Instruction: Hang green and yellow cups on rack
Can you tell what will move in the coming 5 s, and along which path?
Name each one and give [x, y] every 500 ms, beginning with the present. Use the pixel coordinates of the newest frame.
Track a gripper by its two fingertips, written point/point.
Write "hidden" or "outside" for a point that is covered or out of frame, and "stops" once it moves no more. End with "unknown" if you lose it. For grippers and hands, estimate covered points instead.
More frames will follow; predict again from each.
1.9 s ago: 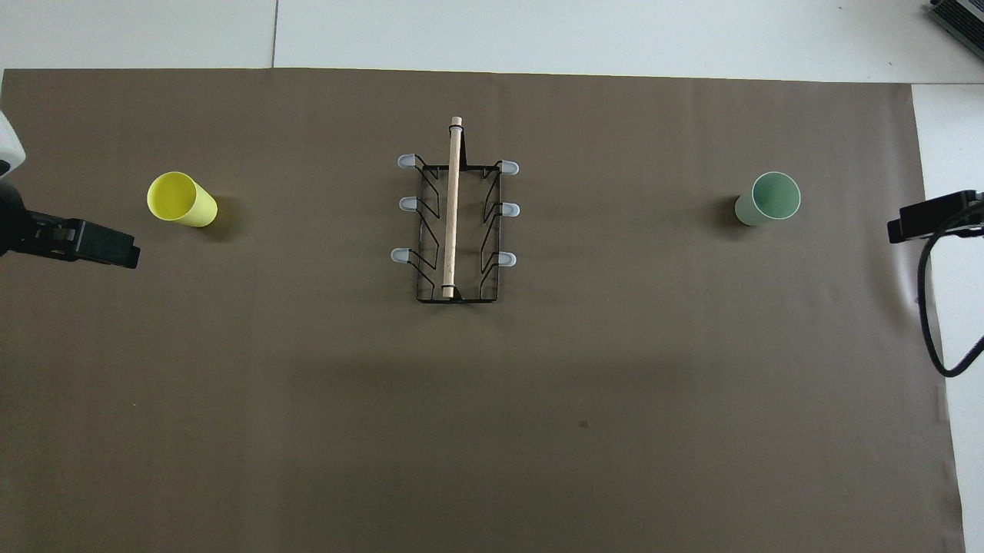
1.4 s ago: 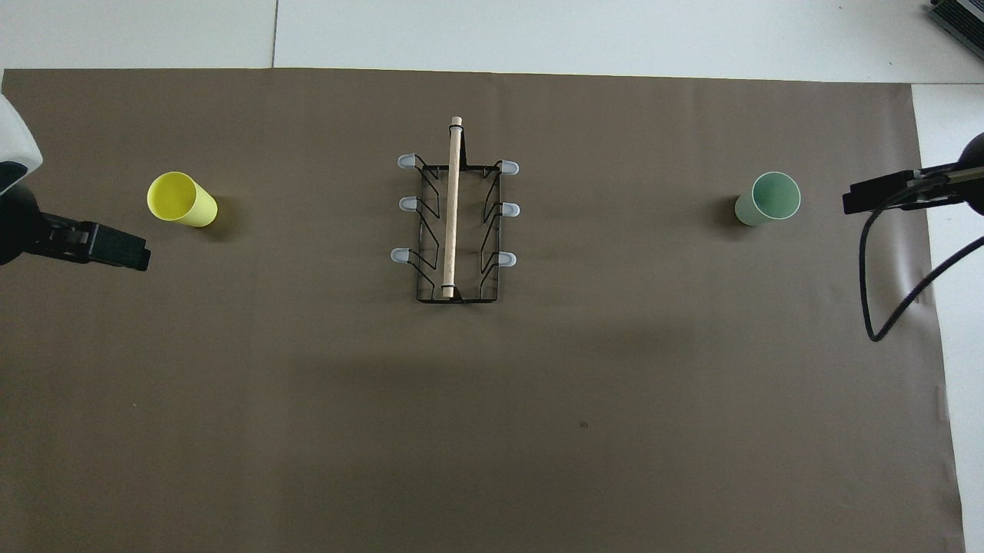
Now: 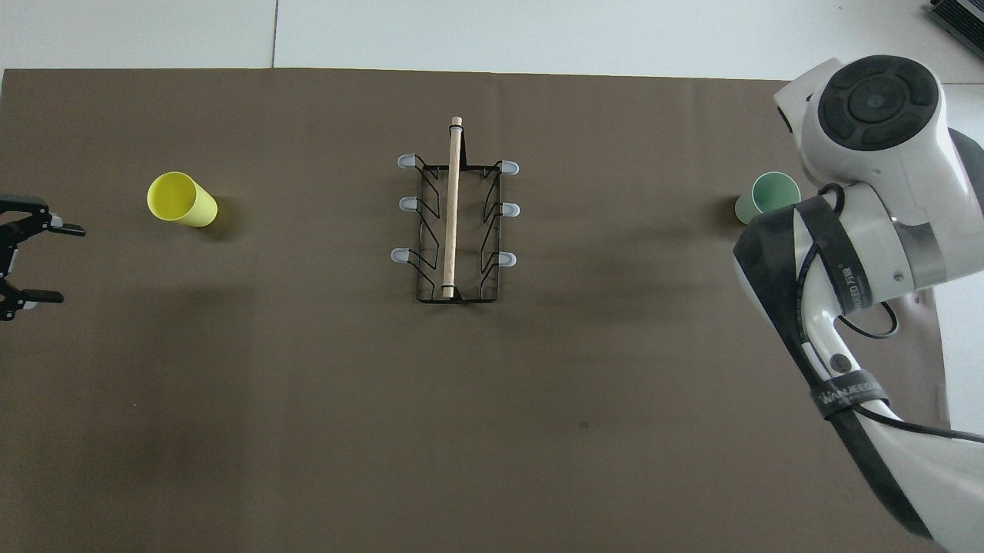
yellow cup: [181, 200] [181, 200] [181, 200] [181, 200] [181, 200] [181, 199] [182, 198] [187, 195] [190, 190] [193, 186] [208, 182]
green cup: [767, 200] [767, 200] hidden [767, 200] [767, 200] [767, 200] [767, 200] [768, 200] [782, 201] [799, 199] [808, 193]
robot's left gripper: [77, 232]/[59, 295] [89, 225]/[108, 281] [104, 223]/[138, 264] [140, 220]/[174, 255] [153, 204]/[188, 240] [165, 190]/[201, 225] [172, 180]/[209, 216] [187, 176]/[222, 210] [194, 172]/[220, 200] [195, 162]/[211, 198] [208, 151]/[212, 193]
robot's right gripper: [854, 141]/[832, 209] [824, 140]/[833, 206] [762, 162]/[786, 217] [722, 180]/[741, 231] [727, 178]/[743, 228] [728, 186]/[749, 233] [730, 199]/[754, 244] [737, 192]/[765, 236] [766, 178]/[794, 222] [787, 173]/[814, 217] [794, 175]/[808, 207]

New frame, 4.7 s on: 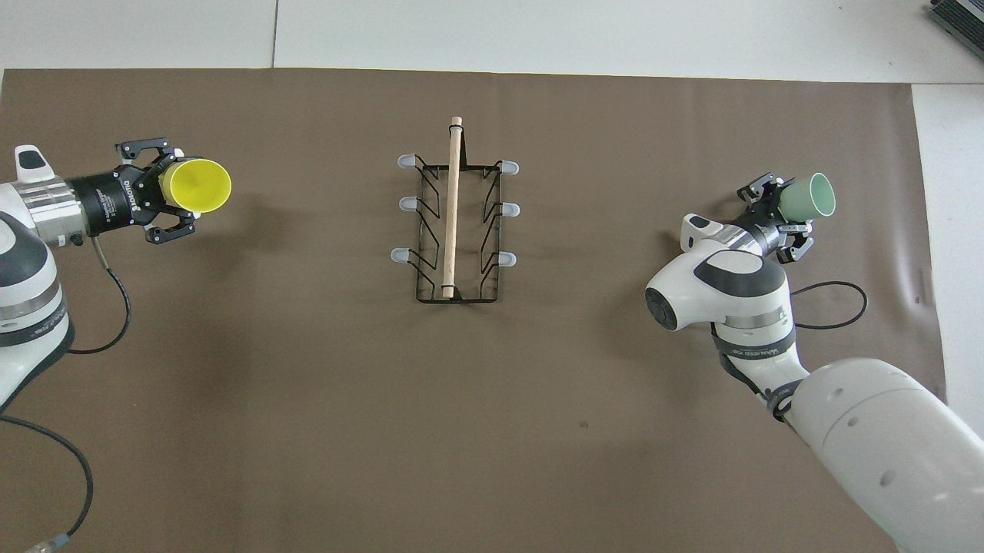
yellow cup: [195, 186] [217, 181] [263, 208] hidden [292, 241] [328, 233] [365, 245] [381, 261] stops
green cup: [806, 198] [810, 190] [831, 182] hidden [700, 187] [692, 172] [692, 150] [671, 160] [658, 169] [624, 179] [609, 183]
robot's left gripper: [200, 157]/[211, 196] [217, 155]/[217, 198] [251, 183]/[243, 226] [250, 211]/[240, 256] [268, 216]/[261, 262] [322, 201]/[309, 245] [357, 209]/[335, 249] [376, 233]/[351, 270] stops
robot's right gripper: [793, 177]/[813, 209] [798, 167]/[810, 201] [823, 157]/[818, 197] [768, 182]/[751, 221] [714, 180]/[686, 214] [682, 155]/[653, 186] [689, 124]/[664, 153] [660, 139]/[640, 170] [648, 147]/[628, 176] [618, 155]/[593, 184] [604, 159]/[577, 187]

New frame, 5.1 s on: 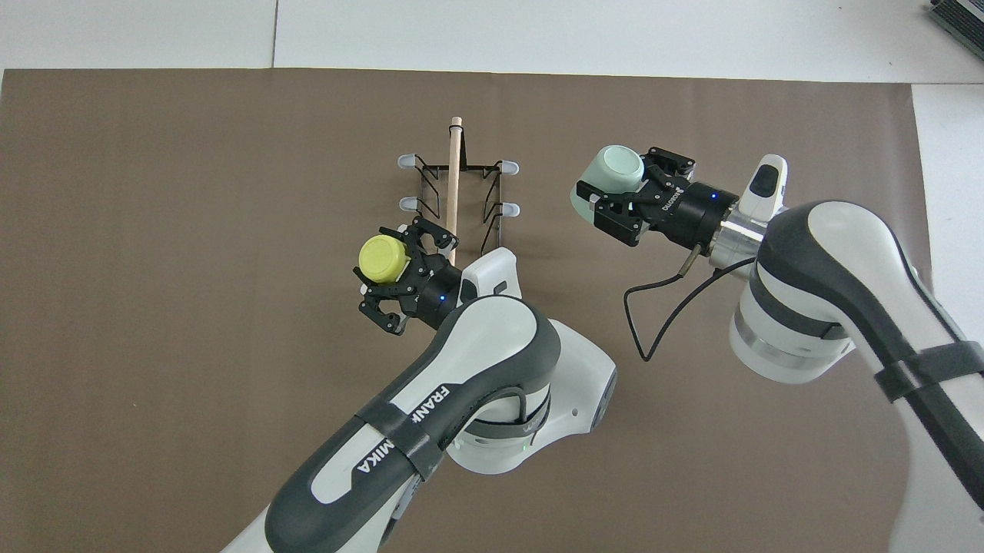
yellow cup: [387, 261] [394, 261] [404, 263] hidden [407, 263] stops
green cup: [607, 183] [605, 183] [594, 185] [565, 194] [534, 212] [504, 236] [505, 241] [507, 249] [505, 256] [498, 262] [495, 261]
robot's left gripper: [379, 229]/[356, 267] [390, 225]/[359, 275] [394, 217]/[360, 275] [273, 140]/[235, 206] [143, 109]/[92, 172] [68, 152]/outside [117, 252]/[34, 252] [141, 266]/[60, 264] [108, 271]/[22, 264] stops
robot's right gripper: [604, 159]/[577, 187] [604, 160]/[577, 187] [591, 162]/[563, 188] [568, 171]/[538, 197] [539, 186]/[508, 211] [498, 220]/[466, 246] [509, 217]/[476, 243] [511, 230]/[479, 254] [512, 230]/[478, 255] [524, 209]/[478, 245] [579, 151]/[536, 201]

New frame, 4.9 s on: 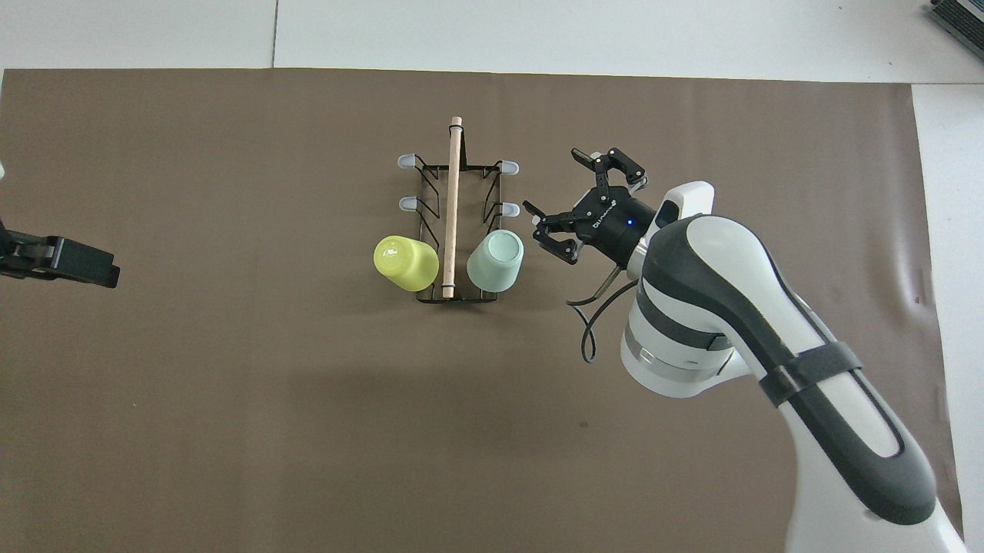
robot's right gripper: [569, 157]/[525, 205] [625, 130]/[597, 190] [707, 142]/[703, 204] [740, 163]/[758, 224] [805, 182]/[800, 253] [845, 219]/[802, 275] [878, 258]/[818, 303] [910, 253]/[844, 291] [917, 254]/[840, 276] [927, 247]/[847, 264] [957, 248]/[874, 263]

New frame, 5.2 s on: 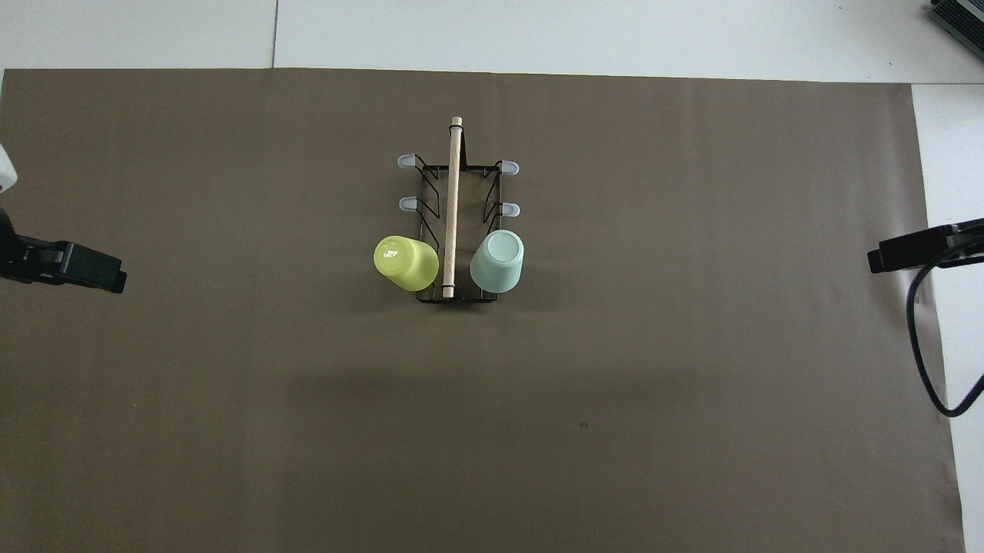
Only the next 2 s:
robot's left gripper: [115, 282]/[29, 274] [110, 265]/[22, 257] stops
robot's right gripper: [962, 251]/[878, 262] [949, 252]/[864, 262] [948, 252]/[863, 263] [948, 252]/[863, 263] [936, 252]/[852, 264]

